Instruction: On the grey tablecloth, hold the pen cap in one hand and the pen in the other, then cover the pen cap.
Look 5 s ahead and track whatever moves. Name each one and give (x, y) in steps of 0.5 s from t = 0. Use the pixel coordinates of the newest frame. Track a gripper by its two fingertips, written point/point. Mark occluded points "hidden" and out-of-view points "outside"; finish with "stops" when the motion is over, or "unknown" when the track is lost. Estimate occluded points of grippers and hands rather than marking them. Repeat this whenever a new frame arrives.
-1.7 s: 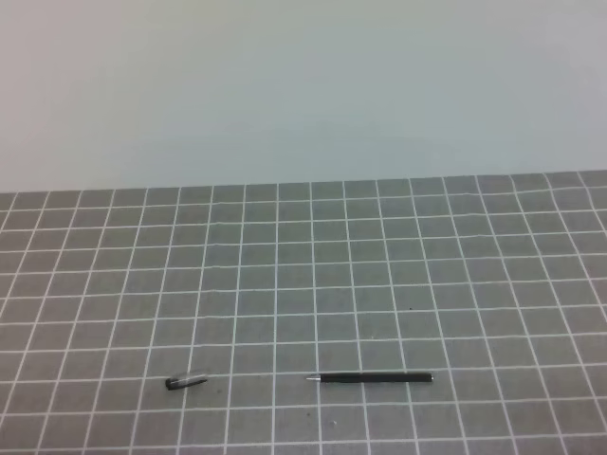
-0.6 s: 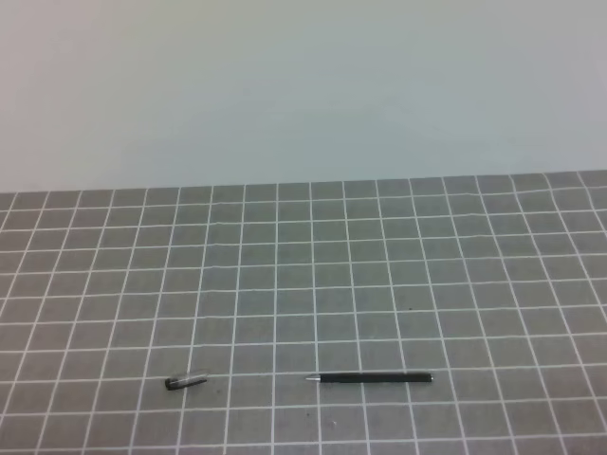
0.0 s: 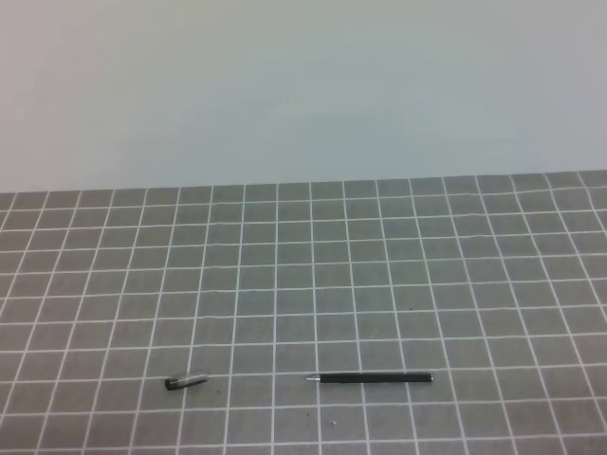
right gripper: outside outside outside outside outside outside (537, 397)/(500, 370) (496, 396)/(470, 368) (446, 396)/(433, 366) (420, 392)/(414, 367) (418, 394)/(414, 372)

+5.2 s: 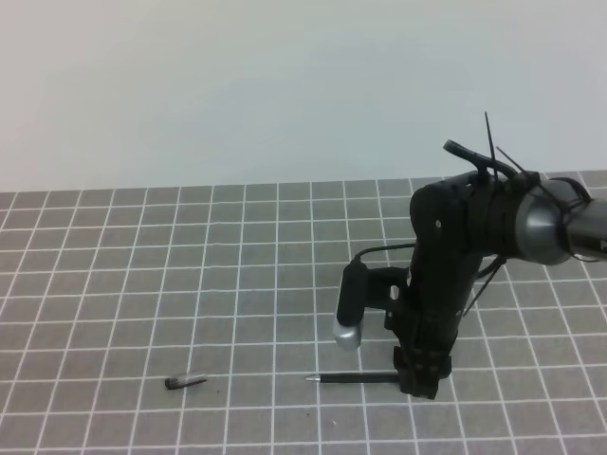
black pen: (370, 377) (361, 354) (352, 331) (361, 324) (374, 322) (389, 328) (407, 369) (426, 409) (433, 425) (433, 425) (410, 428)
left gripper: outside outside outside outside outside (131, 374)/(150, 330) (133, 391)/(156, 348) (136, 408)/(163, 365) (140, 415)/(167, 374) (146, 410)/(168, 376) (159, 380)/(168, 373)
right gripper: (418, 394)/(414, 373) (411, 371)/(408, 353) (404, 347)/(402, 332) (411, 343)/(410, 329) (422, 345)/(422, 330) (436, 354)/(436, 339) (456, 395)/(456, 379) (476, 436)/(476, 420) (484, 452)/(485, 436) (484, 452)/(485, 436) outside

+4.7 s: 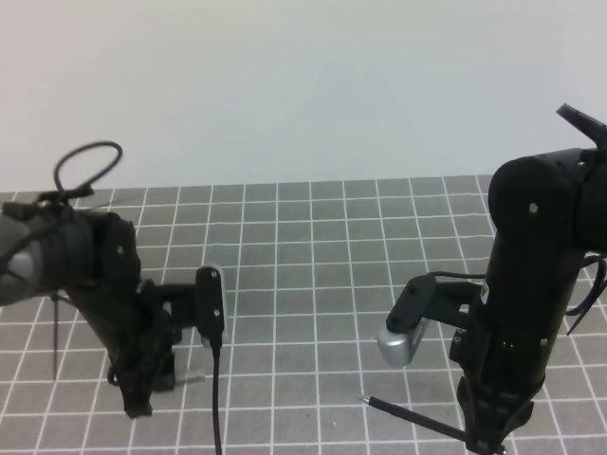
black pen: (433, 425) (395, 431) (357, 437) (323, 441) (317, 439) (315, 439) (313, 440) (311, 440) stops
clear and black pen cap: (184, 379) (186, 369) (189, 359) (194, 354) (220, 378) (226, 387) (225, 390) (225, 389) (228, 387) (234, 388) (239, 390)
left gripper: (156, 392)/(167, 377) (162, 372)/(168, 370) (168, 352)/(170, 362) (177, 337)/(174, 358) (203, 356)/(199, 377) (208, 364)/(204, 385) (208, 367)/(204, 388) (208, 365)/(204, 386) (212, 361)/(208, 382) (219, 363)/(215, 383) (226, 365)/(222, 385)

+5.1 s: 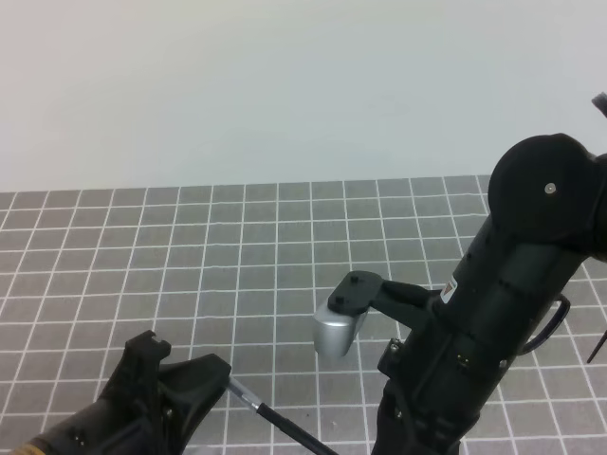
black pen: (307, 440) (313, 445) (320, 450) (315, 449) (312, 443) (329, 375) (369, 321) (392, 329) (395, 338) stops
clear and black pen cap: (240, 391) (253, 400) (266, 410) (262, 408) (260, 405) (282, 328) (342, 269) (381, 282) (388, 296) stops
left gripper: (227, 365)/(223, 385) (238, 373)/(233, 393) (249, 382)/(244, 402) (246, 380)/(241, 400) (251, 370)/(245, 417) (193, 311)/(112, 334) (114, 282)/(8, 282) (84, 288)/(0, 289) (72, 276)/(0, 280) (59, 254)/(0, 265) (35, 256)/(0, 272)
right gripper: outside outside outside outside outside (362, 373)/(377, 368) (381, 361)/(394, 358) (394, 369)/(406, 366) (394, 372)/(416, 369) (395, 361)/(432, 356) (436, 319)/(464, 341)

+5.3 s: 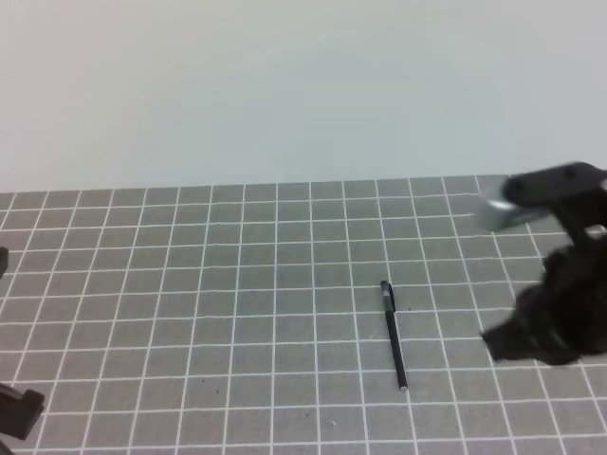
right gripper: (487, 340)/(507, 357) (559, 409)/(580, 451) (571, 417)/(585, 444) (580, 417)/(593, 443) outside outside outside outside outside outside outside

